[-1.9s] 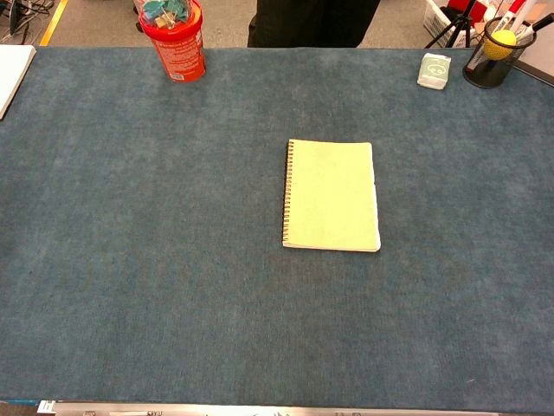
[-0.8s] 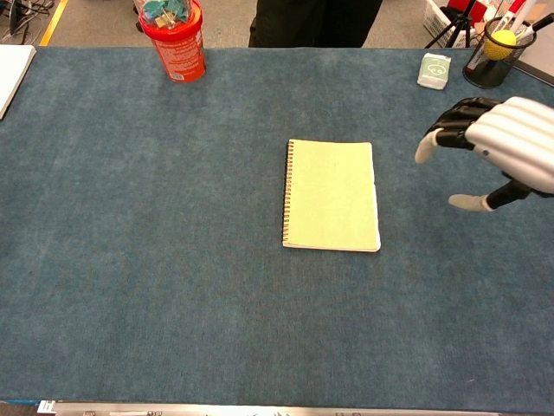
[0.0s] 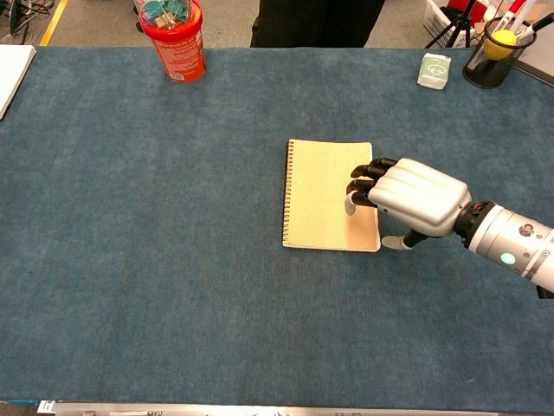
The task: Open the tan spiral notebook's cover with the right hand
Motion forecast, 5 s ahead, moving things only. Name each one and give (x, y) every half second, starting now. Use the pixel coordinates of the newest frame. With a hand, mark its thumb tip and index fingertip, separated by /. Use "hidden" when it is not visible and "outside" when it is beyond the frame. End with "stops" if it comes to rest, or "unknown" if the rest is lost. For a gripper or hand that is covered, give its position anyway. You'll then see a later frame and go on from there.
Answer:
tan spiral notebook: (332, 196) (332, 196) (328, 194) (323, 190) (323, 190) (339, 192) (356, 200) (335, 209) (317, 203) (353, 193) (391, 189)
white and black robot hand: (383, 241)/(350, 213) (386, 251)/(352, 224) (377, 245)/(345, 216) (367, 233)/(338, 213) (362, 225)/(344, 214) (380, 216)/(367, 210) (388, 214)/(378, 212) (348, 221)/(340, 220) (318, 218)/(310, 217) (384, 203)/(374, 201) (426, 185)/(415, 185)

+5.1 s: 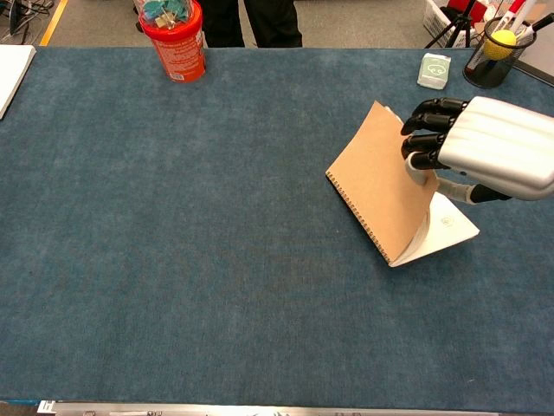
tan spiral notebook: (398, 189) (362, 202) (343, 200) (327, 197) (319, 198) (318, 203) stops
white and black robot hand: (432, 182)/(422, 182) (353, 205)/(342, 205) (299, 217)/(283, 216) (266, 217)/(247, 217) (251, 210)/(217, 204) (252, 204)/(181, 172) (284, 185)/(208, 136) (354, 176)/(286, 116) (442, 172)/(390, 90) (439, 190)/(388, 129) (394, 192)/(342, 142)

